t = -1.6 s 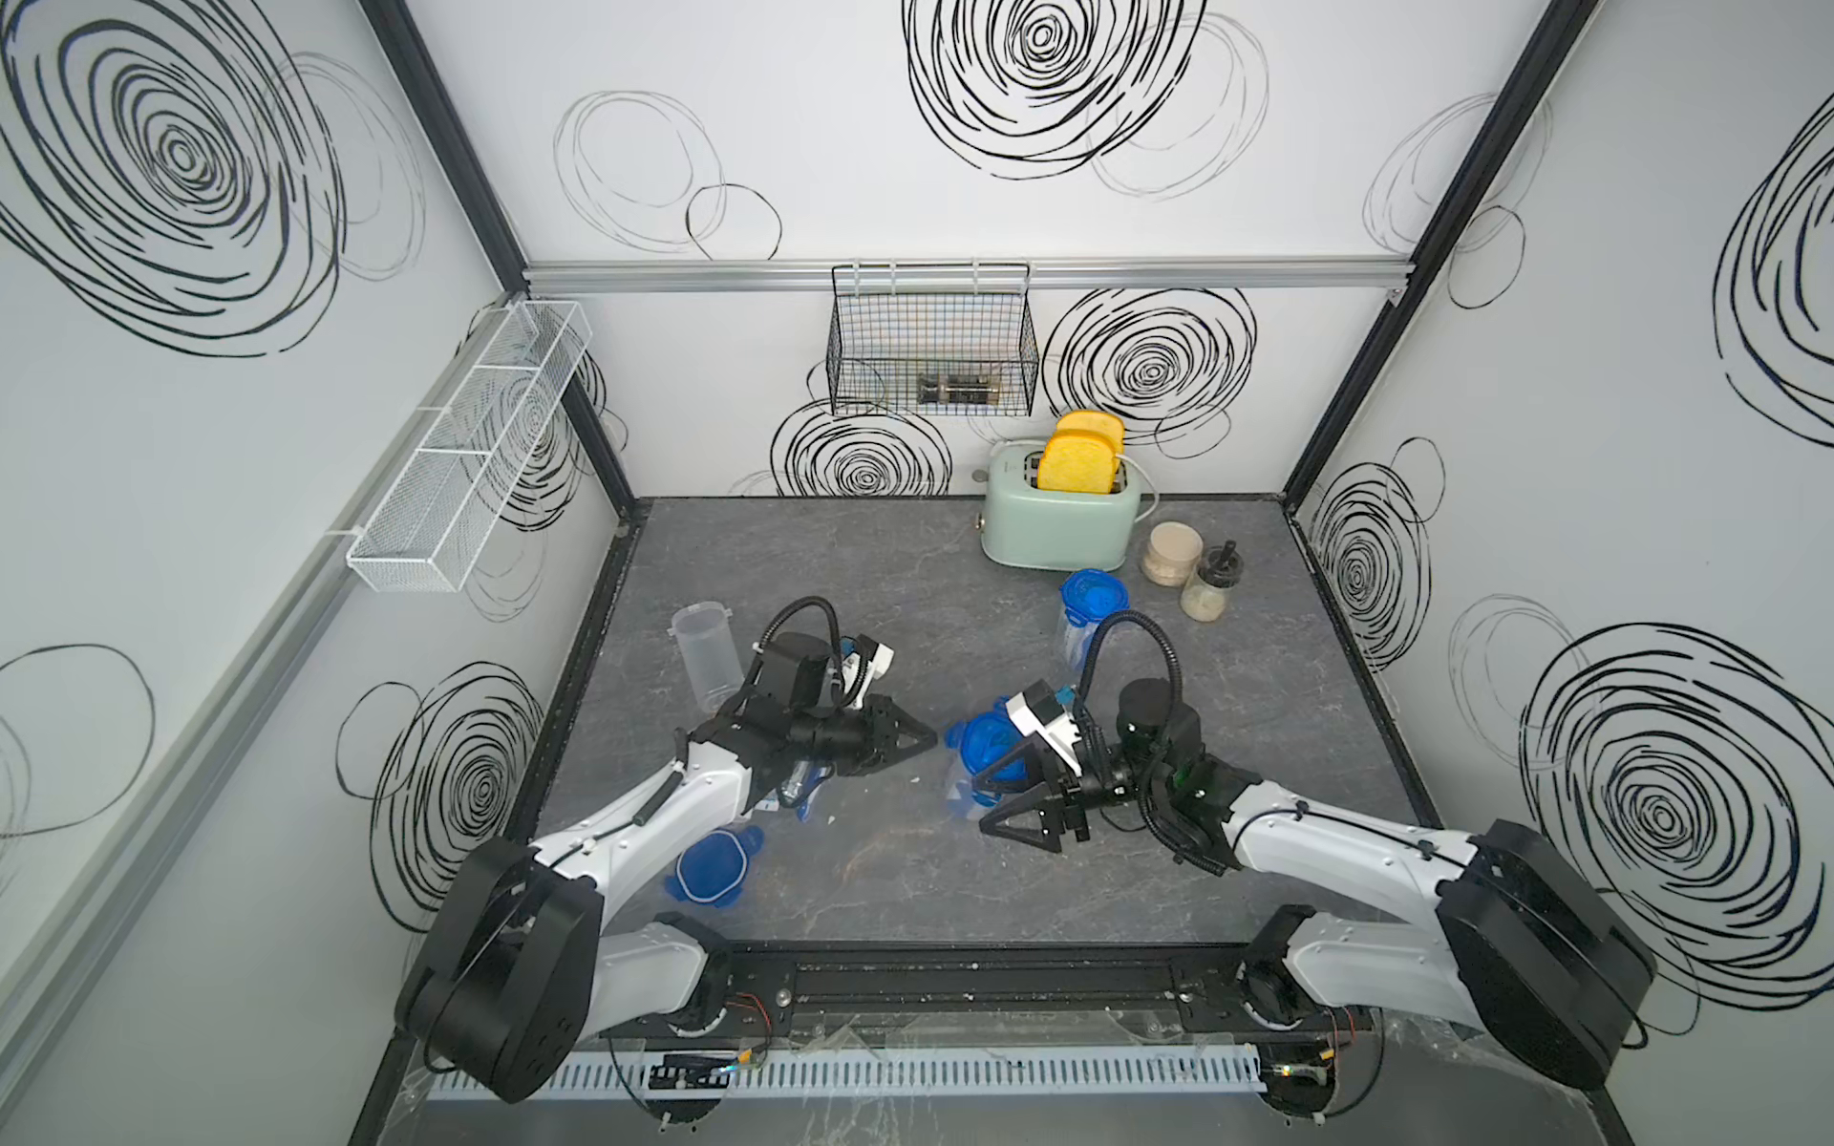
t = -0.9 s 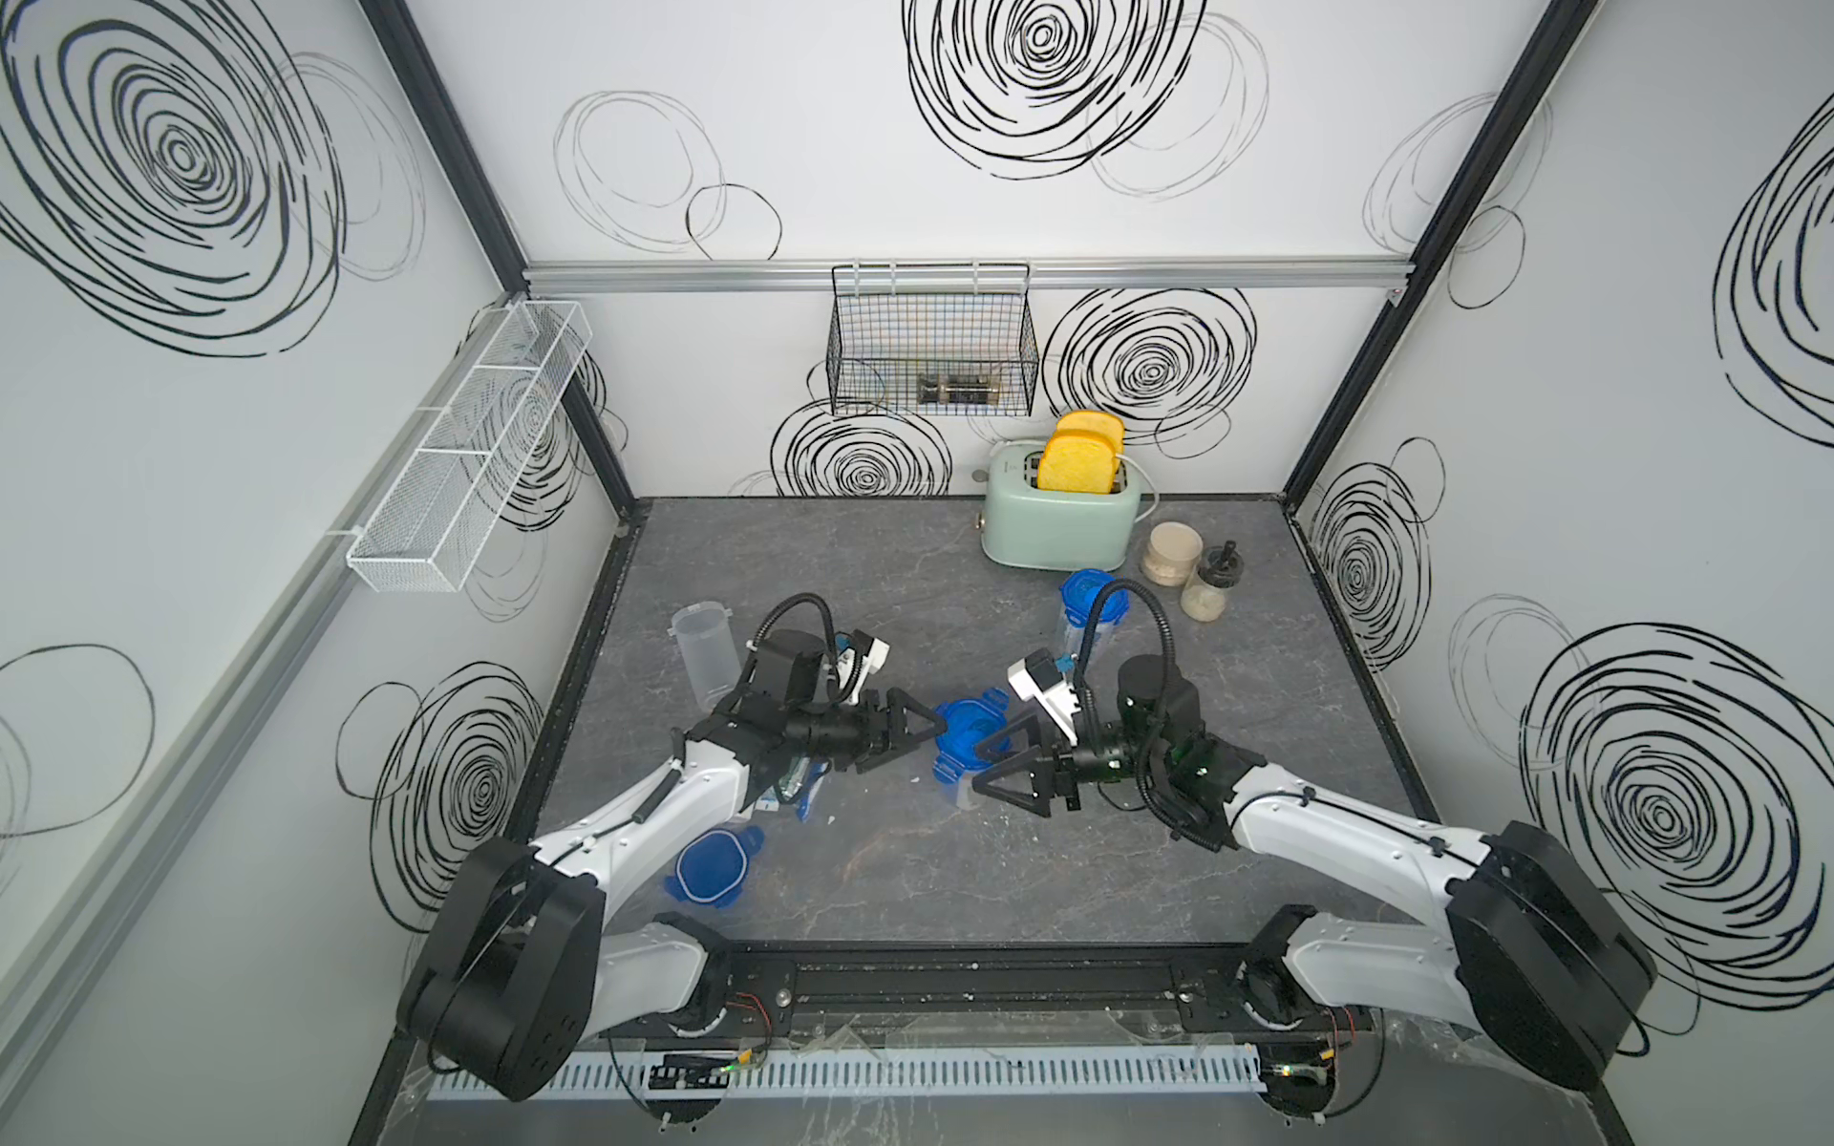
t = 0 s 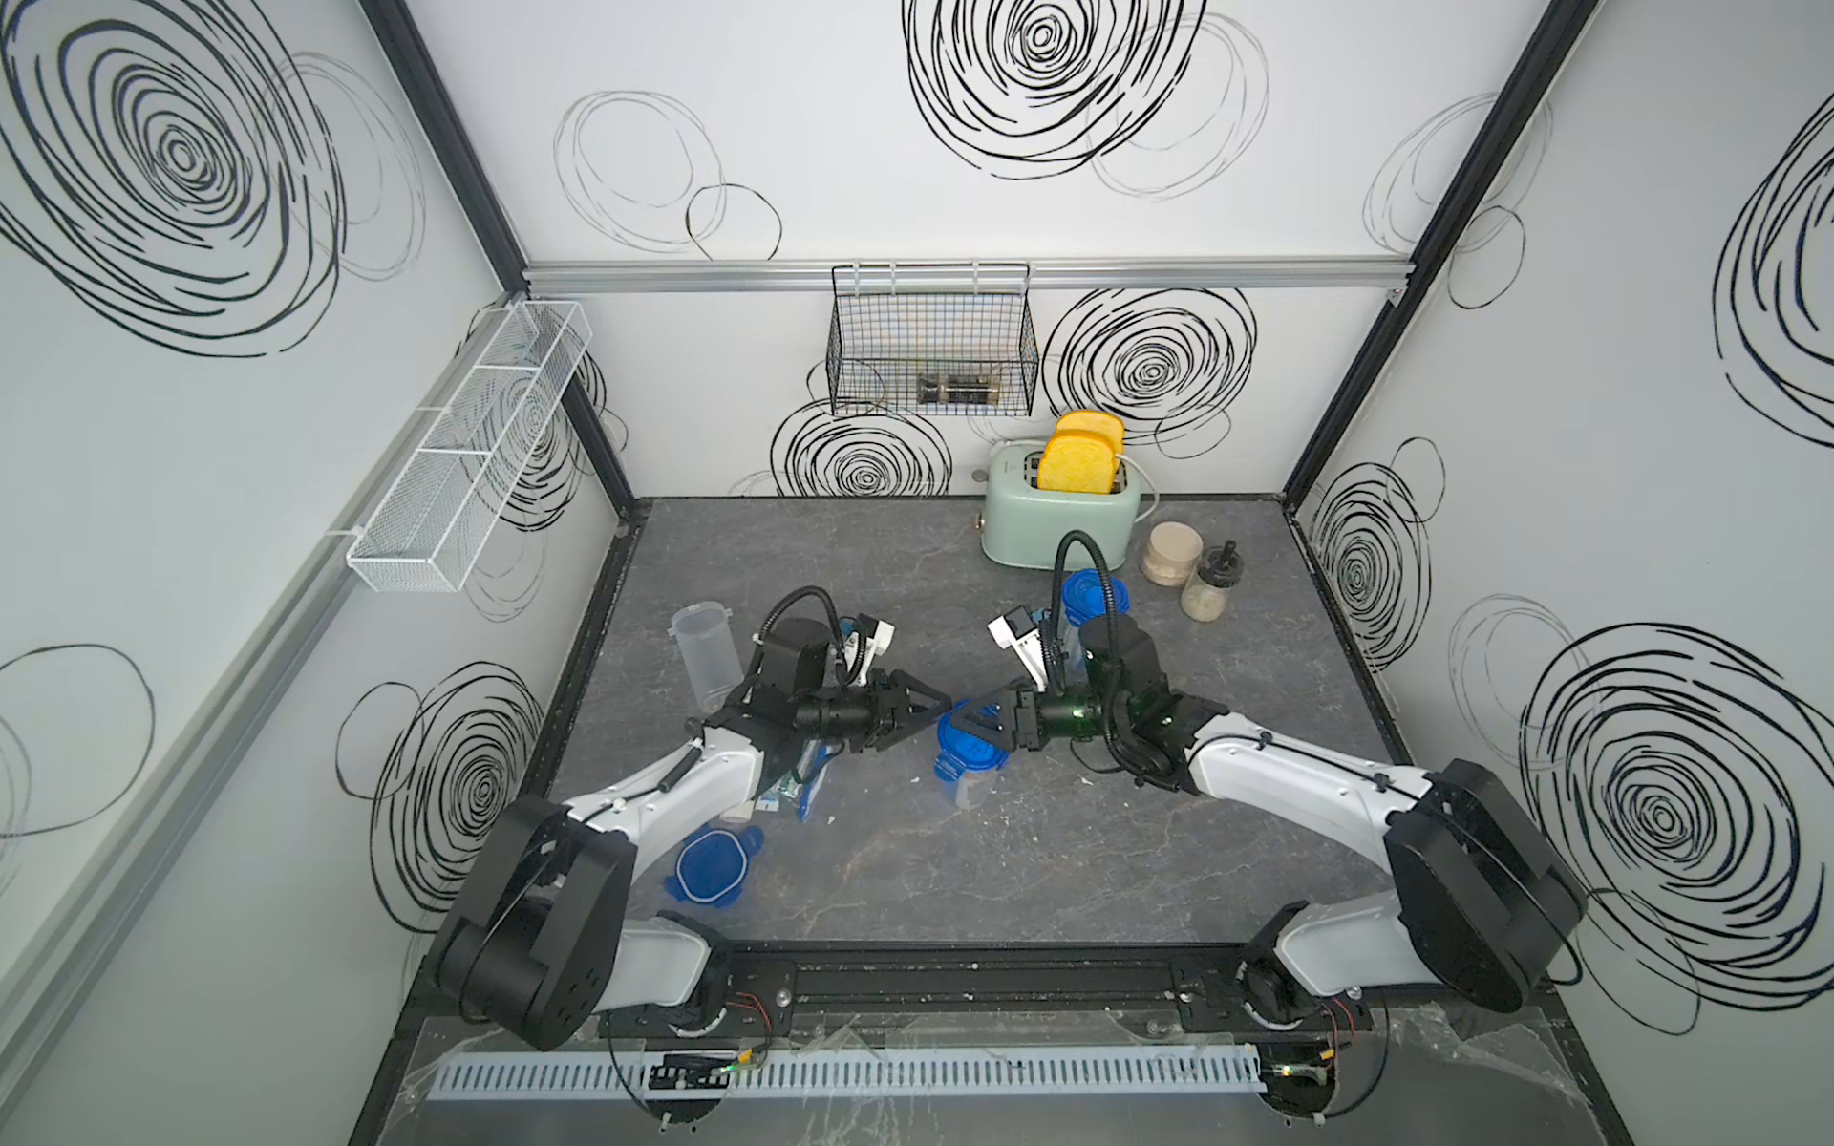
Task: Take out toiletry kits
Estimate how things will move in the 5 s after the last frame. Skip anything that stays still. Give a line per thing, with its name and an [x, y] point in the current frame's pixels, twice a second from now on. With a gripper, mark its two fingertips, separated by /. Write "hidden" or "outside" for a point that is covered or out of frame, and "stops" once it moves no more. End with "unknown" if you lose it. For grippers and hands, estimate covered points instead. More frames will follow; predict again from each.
blue clip lid: [969, 742] [970, 740] [971, 739] [984, 745] [971, 786] hidden [891, 845] stops
left gripper: [943, 716]/[951, 702] [941, 713]/[947, 700] [940, 711]/[943, 699] [962, 715]/[965, 703] [961, 766]/[966, 751] [951, 838]/[950, 816] [949, 877]/[938, 850] [952, 876]/[954, 837] [905, 835]/[923, 776] [844, 796]/[864, 725] [849, 802]/[869, 732]
right gripper: [960, 725]/[963, 708] [960, 725]/[963, 708] [960, 725]/[966, 708] [1001, 706]/[999, 693] [1033, 696]/[1029, 684] [1045, 703]/[1045, 692] [1047, 714]/[1050, 701] [1043, 721]/[1055, 702] [1025, 761]/[1051, 722] [999, 810]/[1038, 754] [971, 817]/[1021, 764]

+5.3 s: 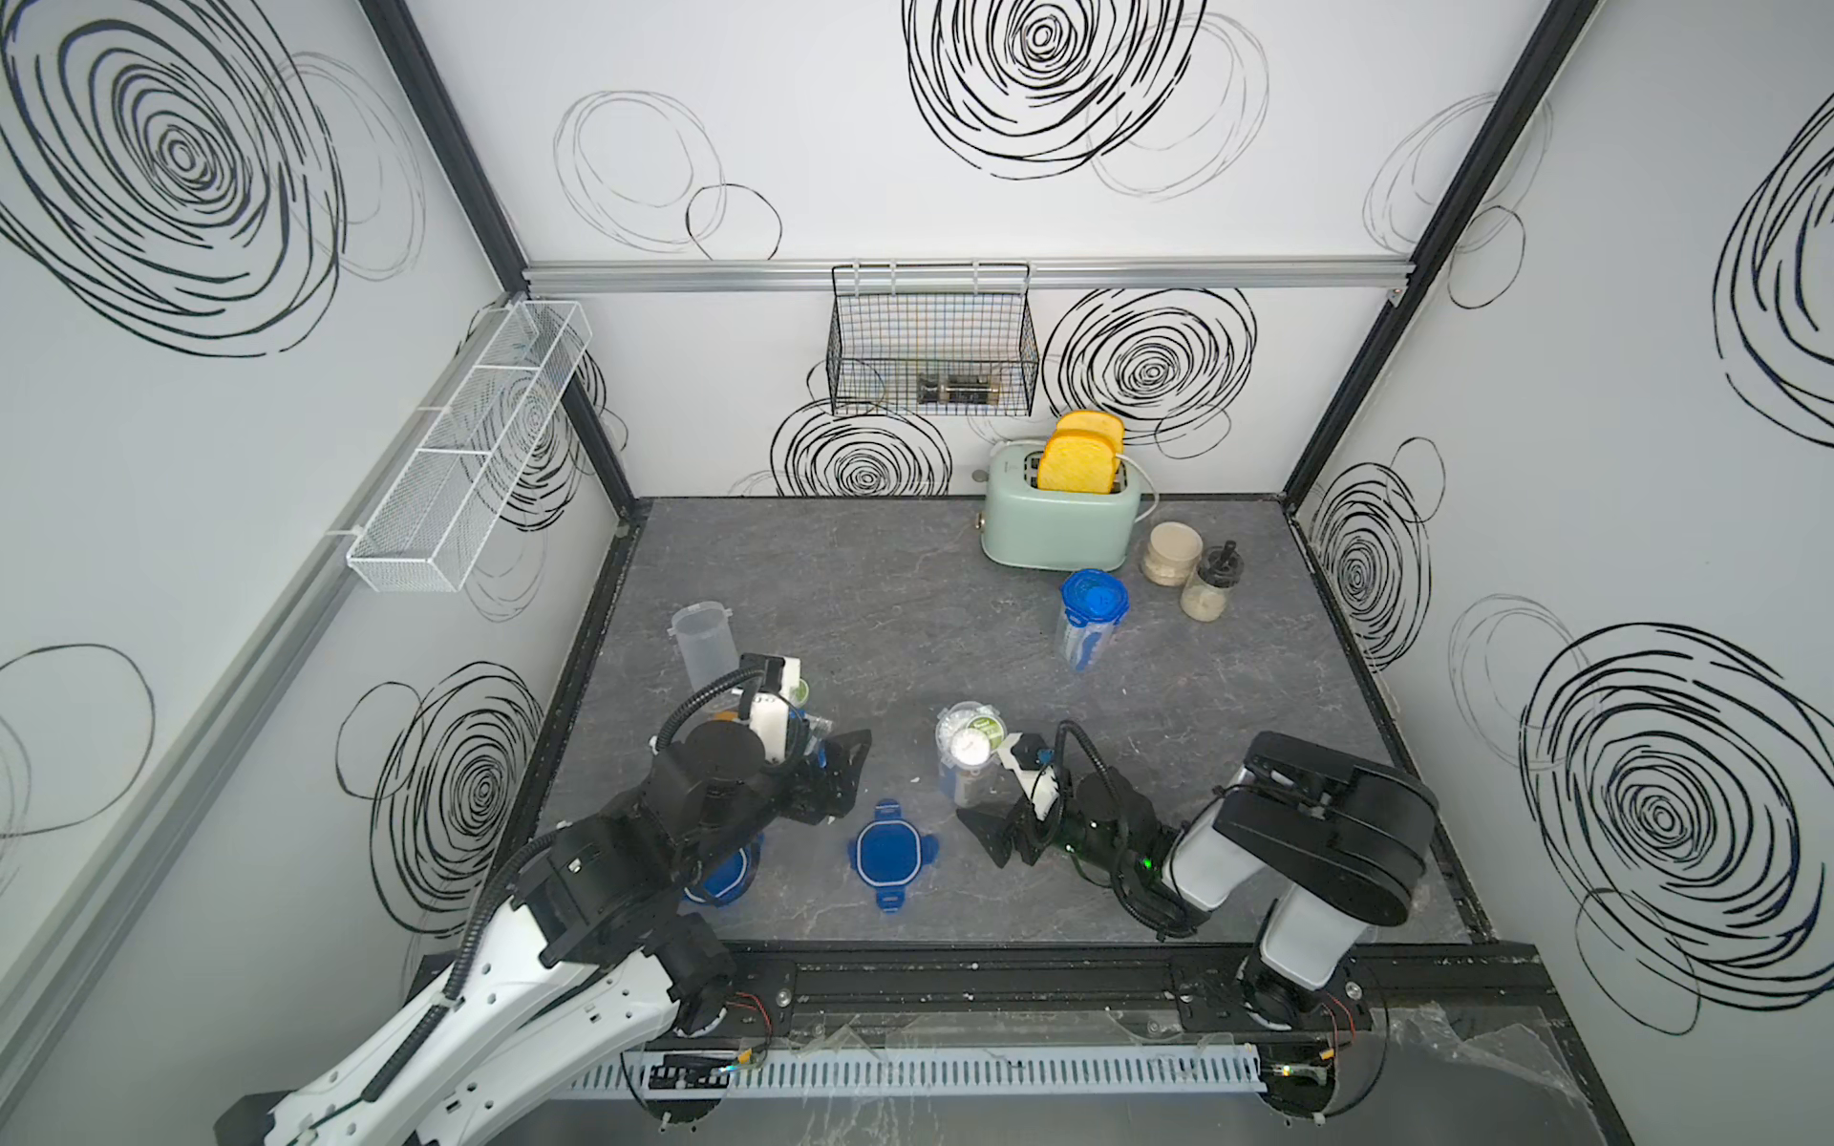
clear plastic container: [971, 753] [957, 746] [944, 740] [940, 726] [948, 717] [933, 737] [931, 791] [929, 801] [920, 790] [916, 780] [915, 775]
small white round cap: [971, 748] [957, 740] [944, 734] [945, 717] [959, 700] [946, 676] hidden [900, 693] stops
round wrapped white soap: [983, 731] [968, 721] [955, 714] [952, 697] [965, 683] hidden hidden hidden hidden hidden hidden
blue folding comb: hidden hidden hidden hidden [937, 736] [923, 758] [921, 804] [915, 810] [906, 794] [902, 783] [900, 774]
small white and orange bottle: hidden hidden hidden hidden hidden [949, 745] [947, 795] [941, 801] [932, 790] [928, 780] [926, 775]
left gripper: [851, 802]/[871, 733] [851, 802]/[871, 733] [854, 802]/[874, 733] [857, 802]/[877, 733] [854, 802]/[874, 733] [853, 802]/[873, 733] [855, 805]/[875, 736] [869, 815]/[889, 746] [915, 841]/[885, 771] [938, 845]/[882, 779] [946, 832]/[880, 777]
right gripper: [957, 814]/[1009, 762] [942, 801]/[994, 756] [927, 786]/[981, 746] [920, 764]/[975, 734] [931, 754]/[980, 723] [926, 768]/[963, 736] [928, 807]/[954, 764] [926, 803]/[954, 762] [915, 788]/[948, 752] stops

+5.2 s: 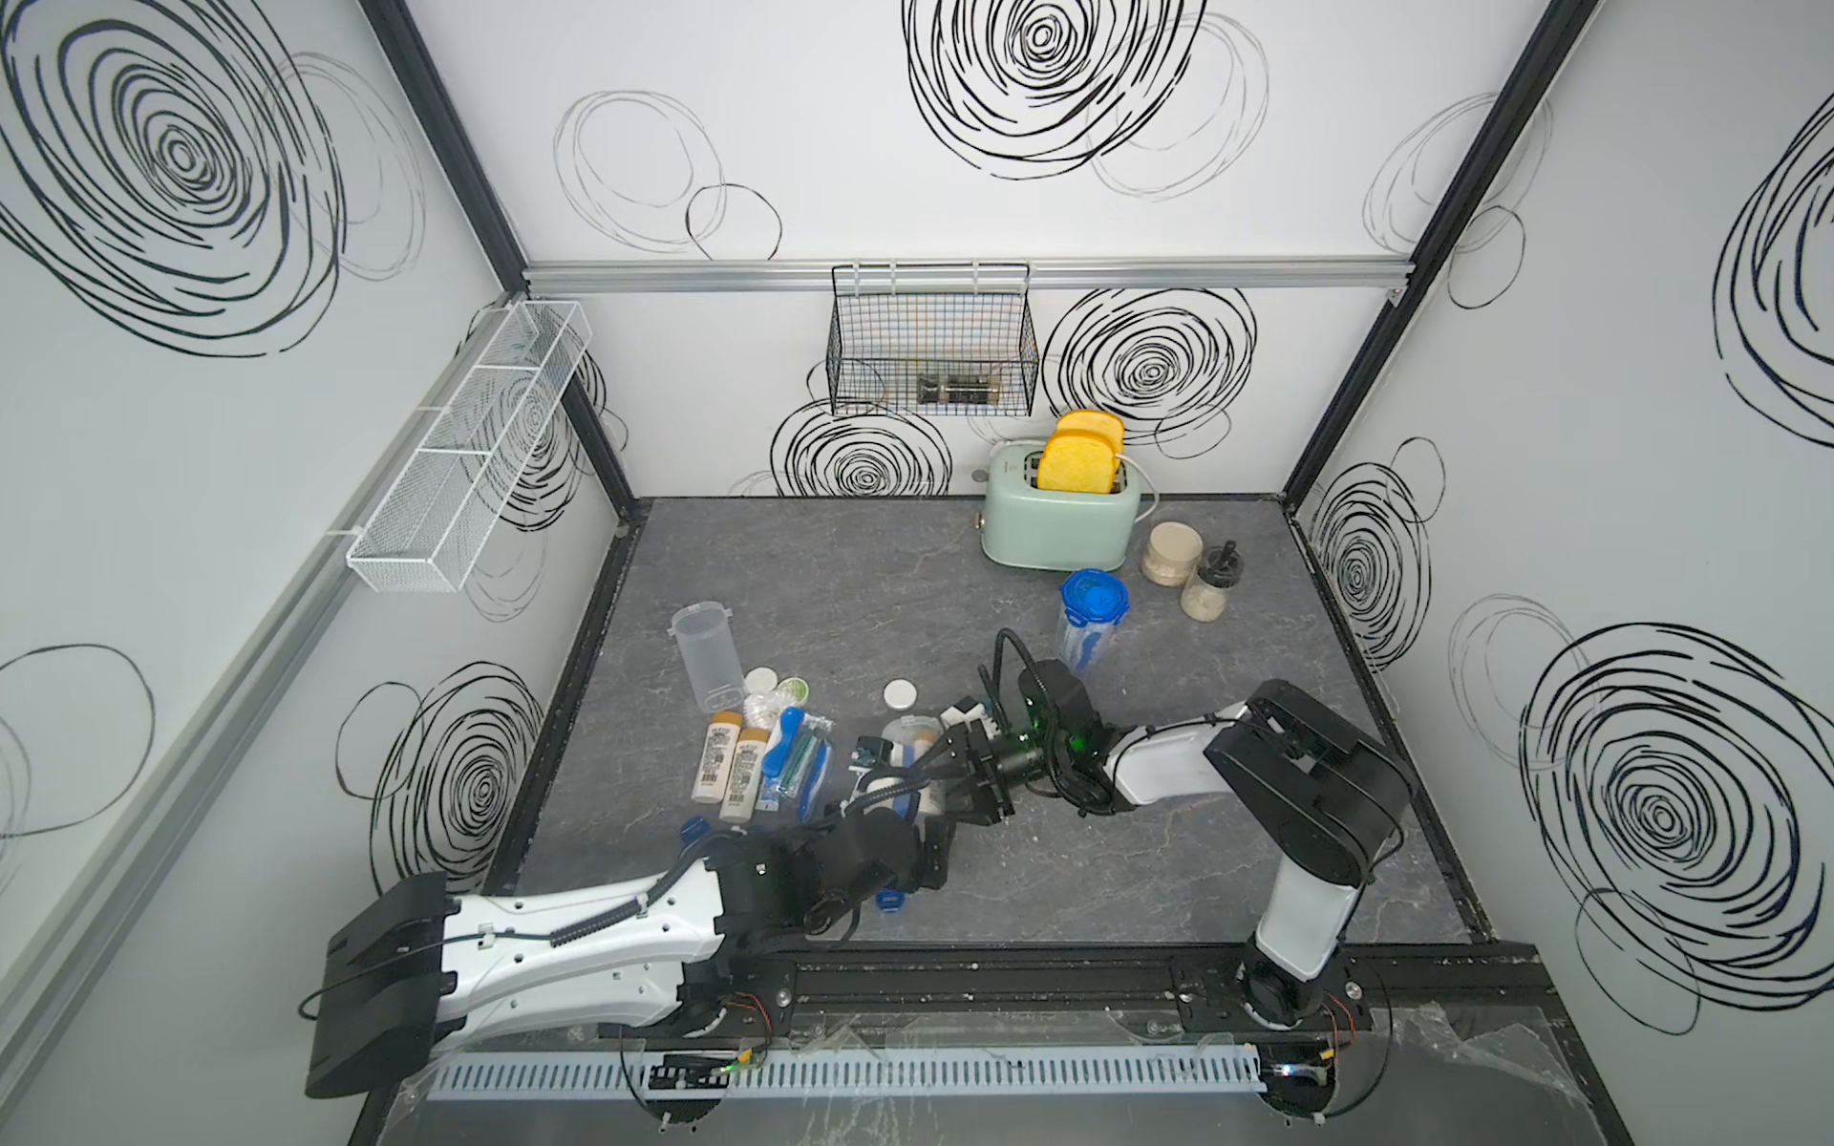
clear plastic container: [914, 774] [906, 763] [894, 755] [880, 749] [869, 743] [865, 738] [865, 736] [871, 729] [879, 708] [876, 681] [865, 655]
round wrapped white soap: hidden [920, 716] [924, 718] [930, 720] [934, 722] [934, 722] [934, 722] [953, 712] [976, 696] stops
blue folding comb: [900, 771] [898, 763] hidden hidden hidden hidden hidden hidden [926, 662] stops
small white and orange bottle: [926, 774] hidden hidden hidden [889, 737] [886, 738] [888, 736] [897, 728] [911, 713] [923, 716] [933, 729]
left gripper: [949, 828]/[880, 776] [936, 812]/[872, 770] [917, 801]/[868, 760] [894, 795]/[868, 747] [884, 777]/[864, 735] [894, 752]/[859, 724] [900, 742]/[863, 716] [905, 739]/[875, 704] [912, 733]/[884, 688] [905, 716]/[874, 673] [890, 691]/[856, 657]
right gripper: [908, 776]/[943, 742] [910, 781]/[941, 738] [923, 774]/[952, 731] [943, 759]/[973, 722] [958, 756]/[990, 728] [966, 761]/[999, 743] stops

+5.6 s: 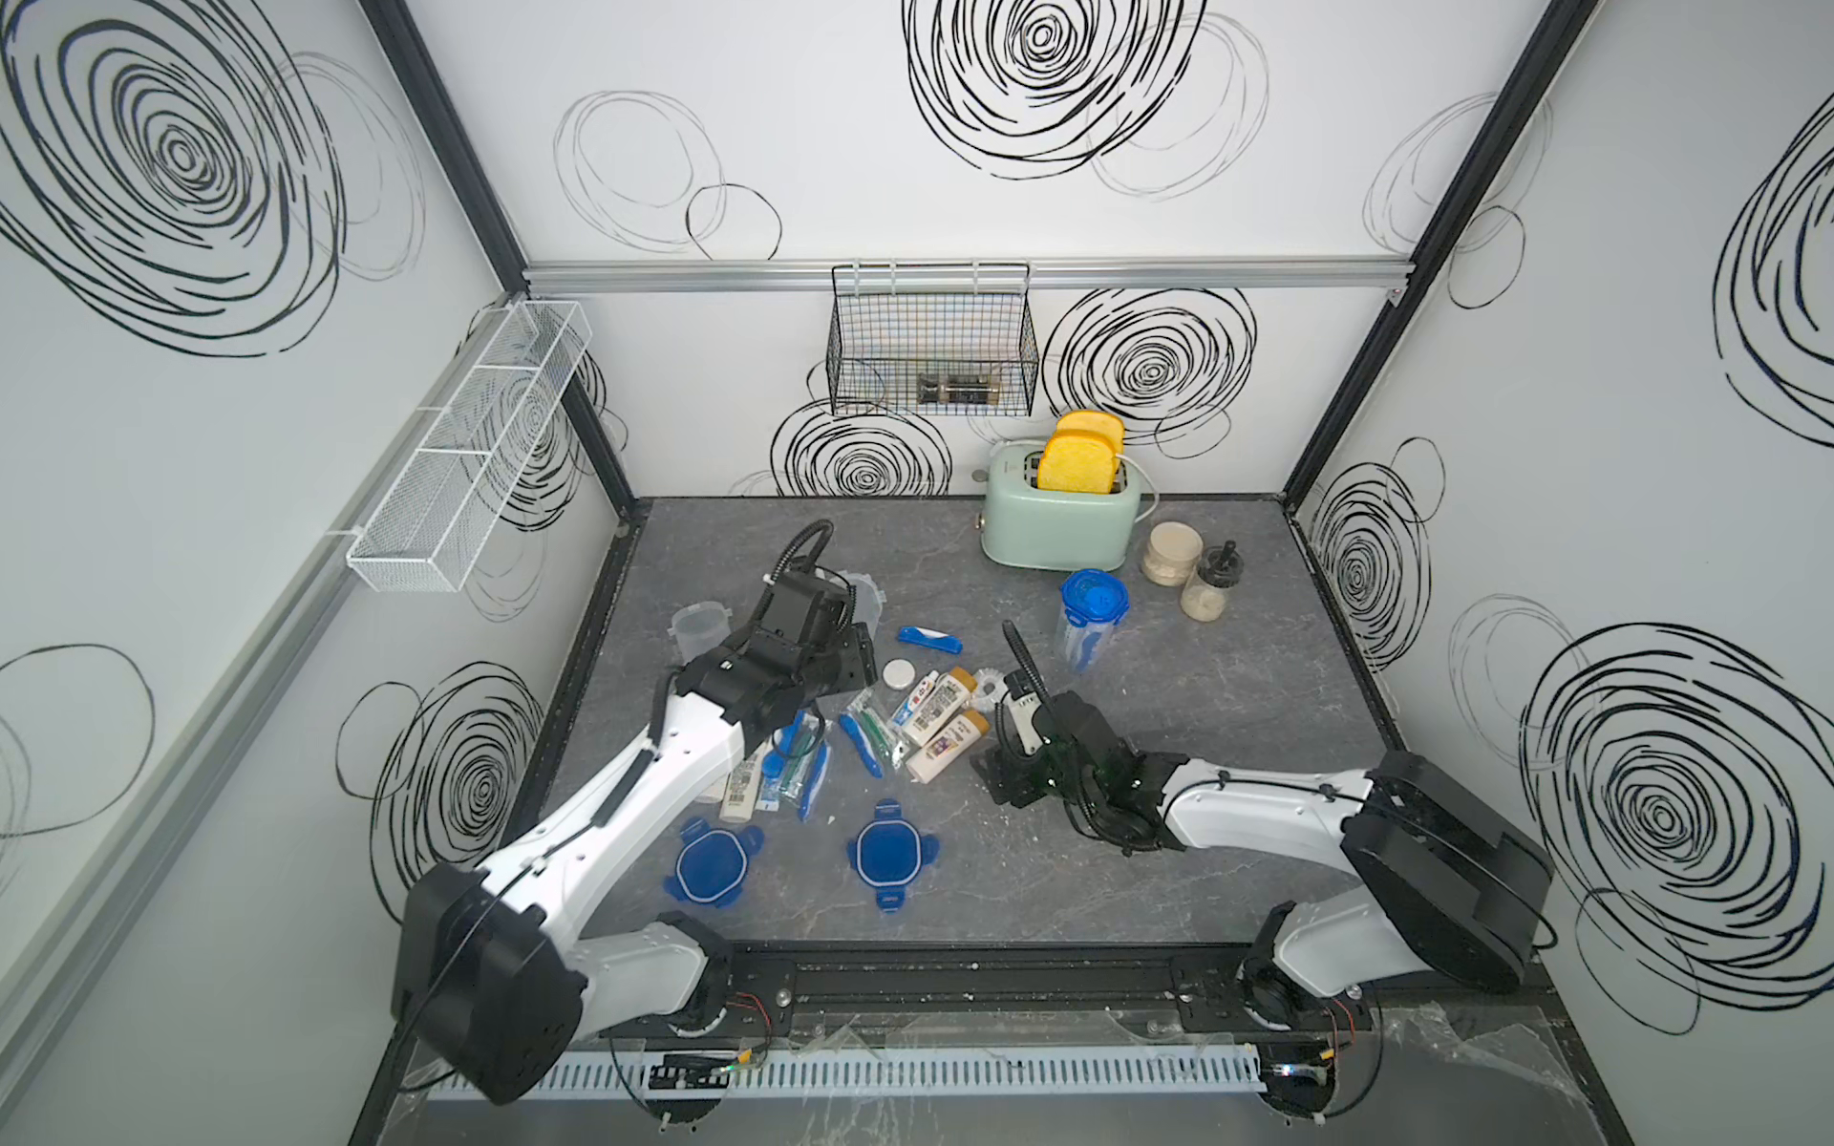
left gripper: [871, 662]/[834, 639] [866, 667]/[824, 647] [861, 672]/[813, 655] [855, 685]/[811, 665] [843, 732]/[840, 681] [838, 762]/[858, 693] stops
right gripper: [971, 759]/[1003, 739] [971, 759]/[1003, 739] [971, 759]/[1003, 739] [987, 747]/[1014, 723] [1065, 689]/[1070, 644] [1106, 628]/[1104, 579] [1083, 592]/[1092, 554] [1049, 599]/[1063, 559] stops

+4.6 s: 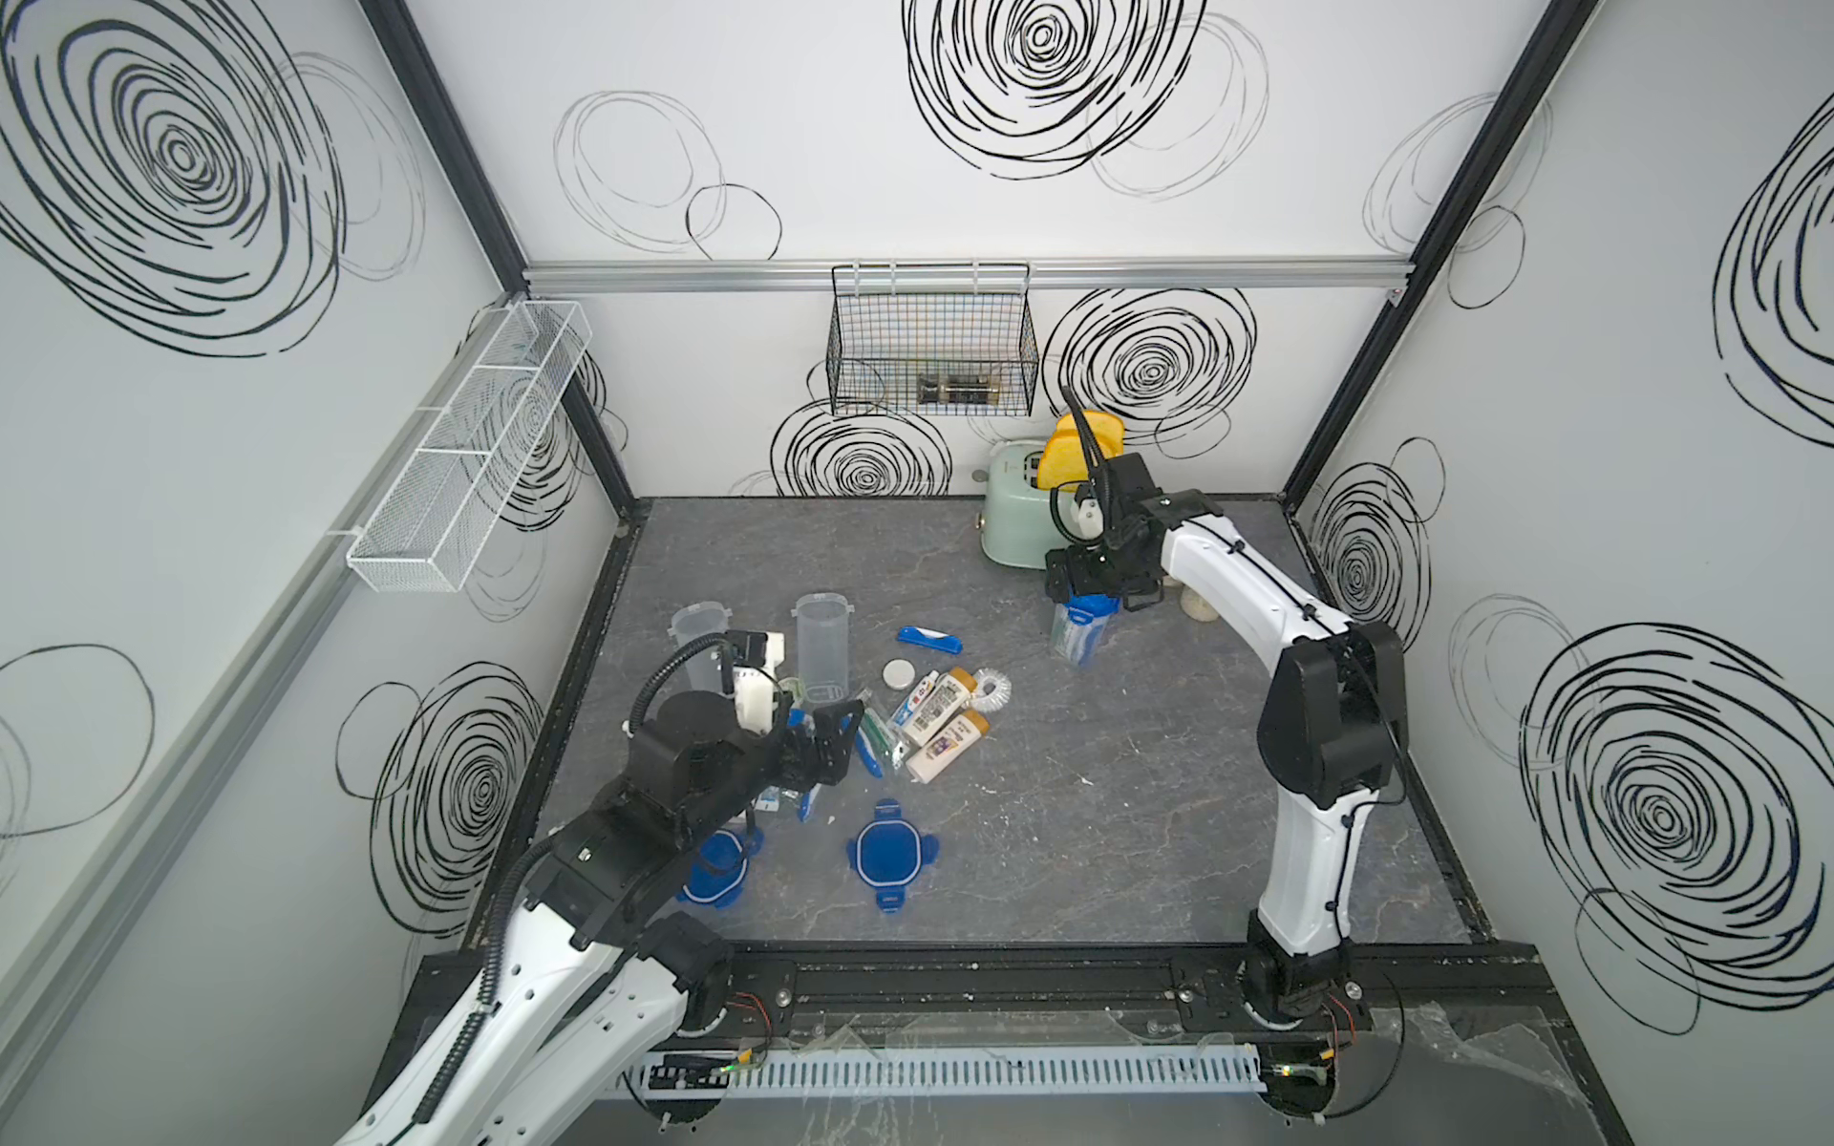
clear container with blue lid: [1083, 616] [1081, 618] [1080, 657] [1078, 683] stops
left gripper: [845, 768]/[865, 699] [845, 768]/[865, 699] [845, 768]/[865, 699] [850, 766]/[871, 698] [858, 763]/[881, 697] [934, 685]/[966, 639] [977, 670]/[1009, 639] [1005, 676]/[1033, 648] [1032, 681]/[1058, 657] [1059, 685]/[1082, 665] [1072, 685]/[1092, 667]
right gripper: [1046, 590]/[1063, 556] [1048, 602]/[1063, 563] [1049, 637]/[1065, 597] [1046, 657]/[1062, 616] [1041, 663]/[1056, 621] [1115, 711]/[1106, 673] [1109, 739]/[1095, 705] [1117, 747]/[1098, 711] [1125, 756]/[1101, 717] stops

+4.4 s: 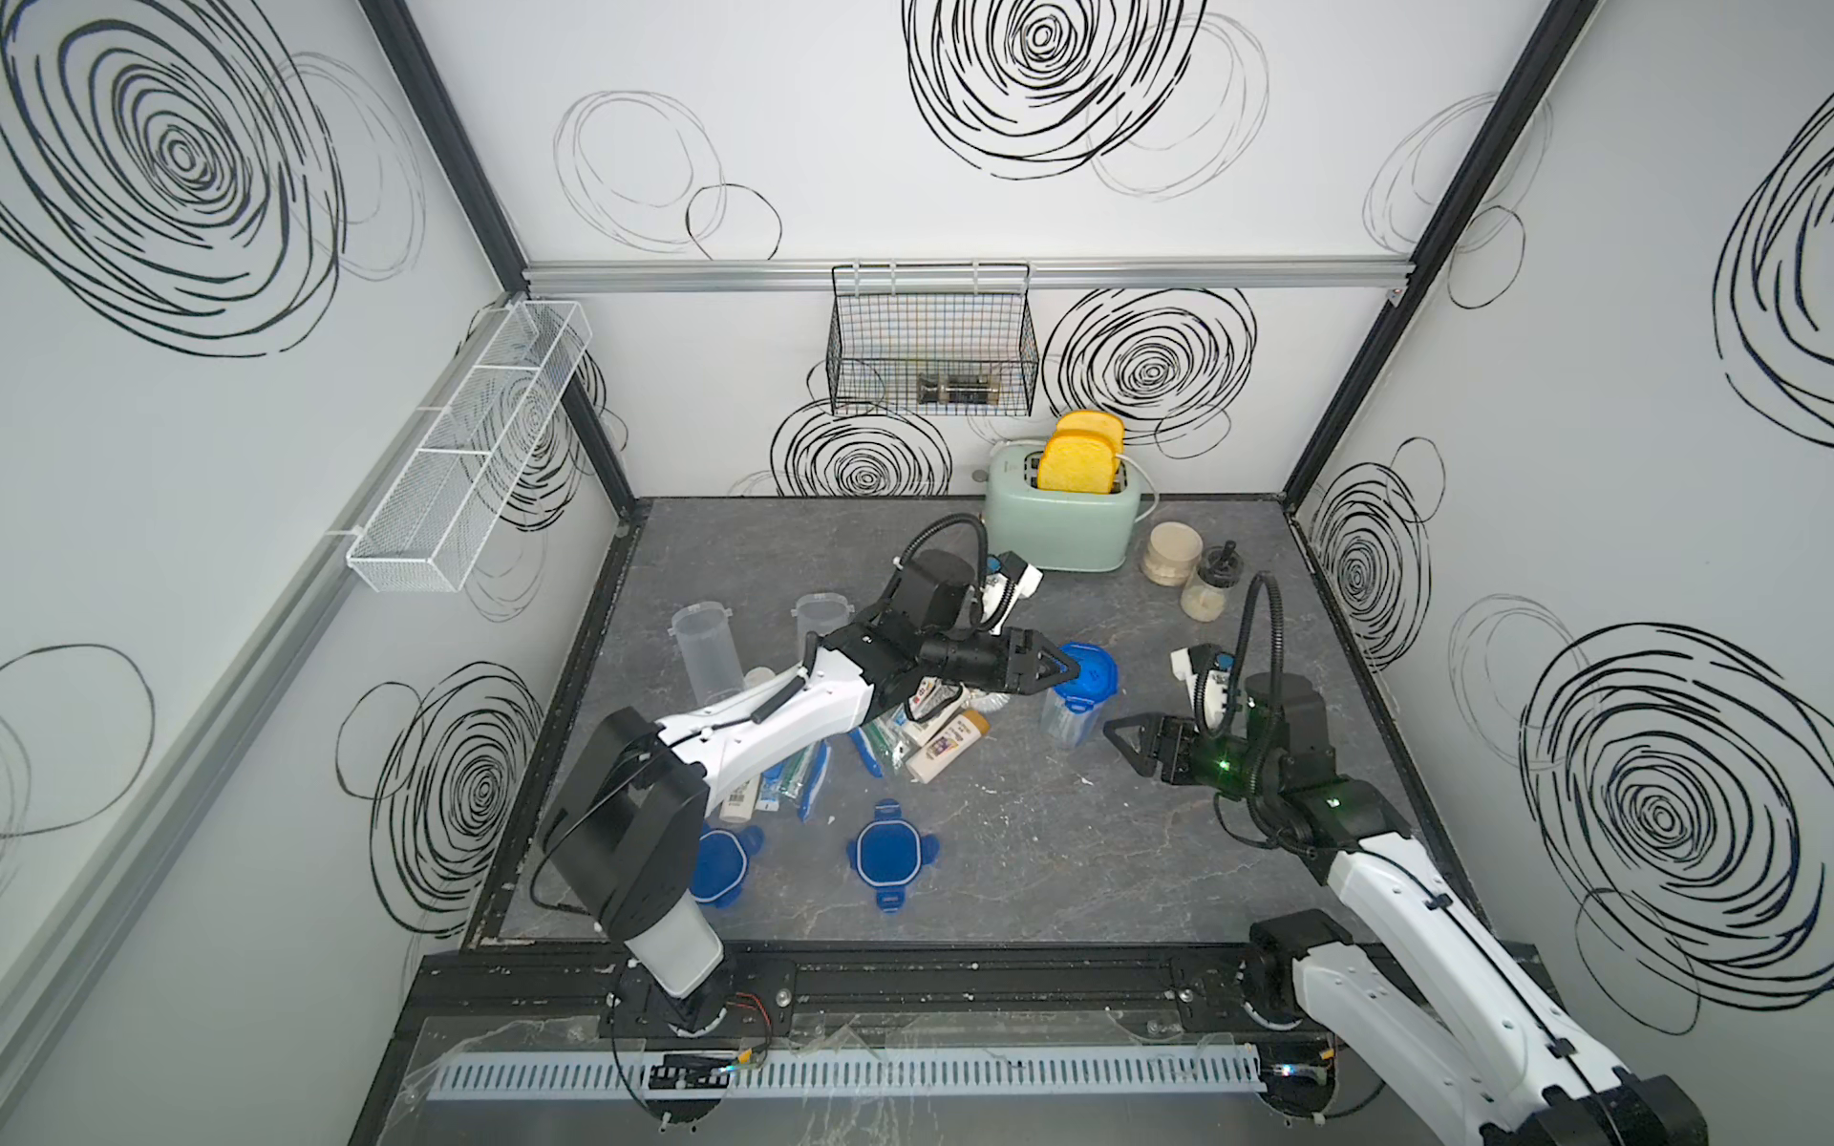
left gripper: [1057, 685]/[1080, 665] [1071, 685]/[1090, 666] [1084, 682]/[1101, 666] [1095, 675]/[1113, 662] stops
right gripper: [1132, 762]/[1103, 722] [1130, 764]/[1100, 722] [1129, 765]/[1097, 722] [1127, 766]/[1094, 724] [1114, 763]/[1081, 727] [1093, 744]/[1069, 718] [1089, 739]/[1067, 711] [1084, 737]/[1065, 711] [1075, 739]/[1060, 719] [1068, 738]/[1061, 717] [1060, 737]/[1062, 715]

